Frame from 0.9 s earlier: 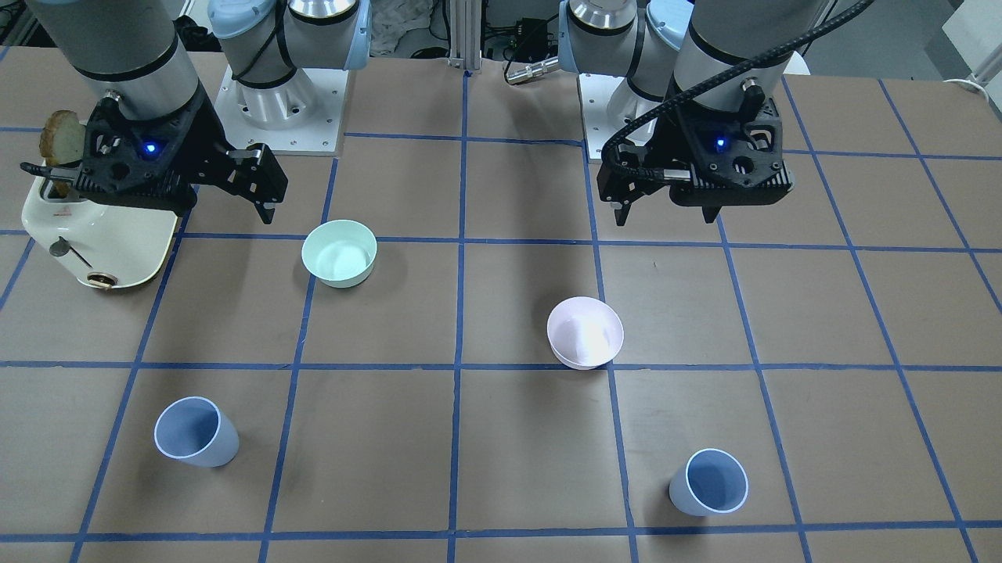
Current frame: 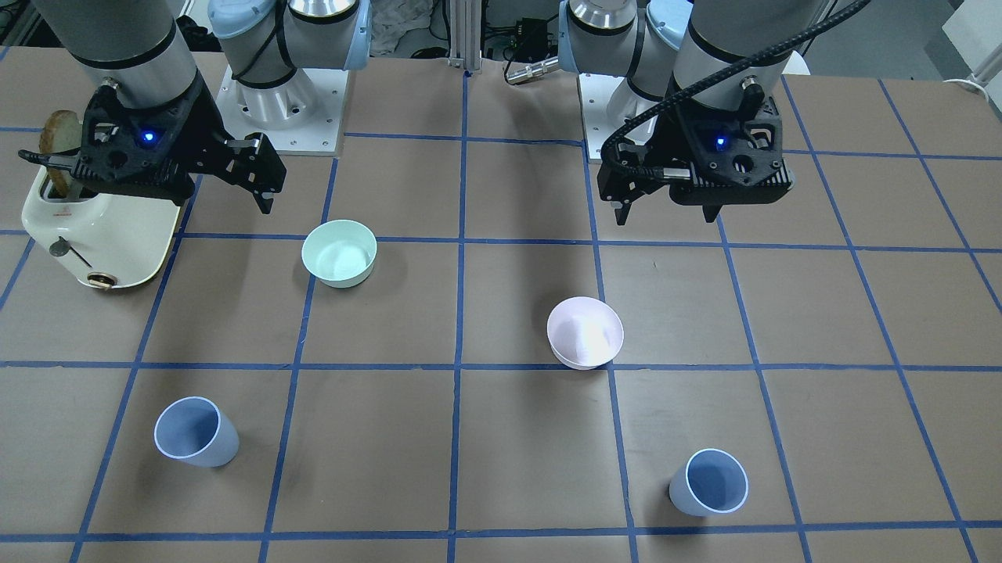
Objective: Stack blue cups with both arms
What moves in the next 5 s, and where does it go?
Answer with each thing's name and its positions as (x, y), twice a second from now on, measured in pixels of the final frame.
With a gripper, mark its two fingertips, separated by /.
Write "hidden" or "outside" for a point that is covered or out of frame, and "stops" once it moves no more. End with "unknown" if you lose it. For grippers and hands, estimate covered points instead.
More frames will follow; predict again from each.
blue cup: (708, 483) (708, 483) (708, 483) (708, 483) (708, 483) (707, 483) (705, 482) (703, 480) (577, 437) (450, 394) (443, 393)
robot's left gripper: (702, 218)/(622, 221) (702, 218)/(622, 221) (702, 219)/(622, 221) (708, 235)/(627, 238) (730, 386)/(652, 391) (724, 477)/(657, 483) (696, 475)/(661, 479) (663, 476)/(660, 476) (495, 431)/(493, 431) (424, 387)/(420, 387) (458, 386)/(412, 391)
robot's right gripper: (267, 209)/(189, 202) (267, 210)/(189, 202) (265, 210)/(186, 202) (262, 210)/(183, 202) (262, 211)/(183, 202) (248, 225)/(168, 215) (182, 302)/(103, 292) (162, 386)/(87, 376) (181, 417)/(113, 408) (194, 423)/(131, 414) (176, 422)/(163, 420)

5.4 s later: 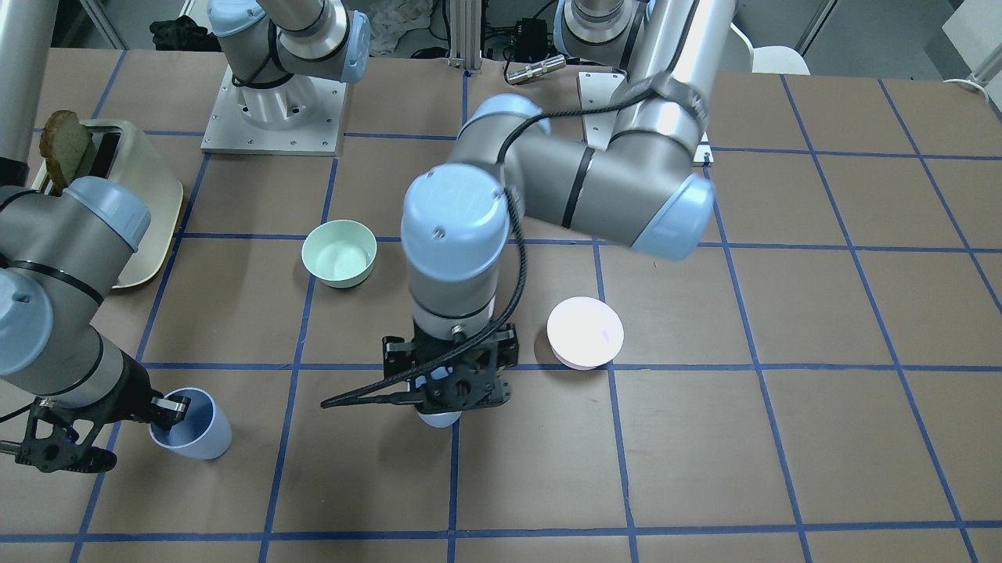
blue cup: (191, 424) (209, 401) (269, 381) (361, 363) (429, 356) (433, 377) stops
robot's left gripper: (546, 343)/(470, 354) (639, 242)/(564, 248) (683, 221)/(609, 222) (697, 229)/(620, 231) stops
robot's right gripper: (162, 421)/(157, 420) (195, 388)/(190, 387) (331, 354)/(327, 353) (397, 335)/(393, 334) (404, 344)/(400, 343) (412, 355)/(408, 353) (427, 377)/(387, 366) (356, 362)/(284, 345) (268, 298)/(192, 287) (255, 235)/(178, 224) (259, 212)/(183, 201)

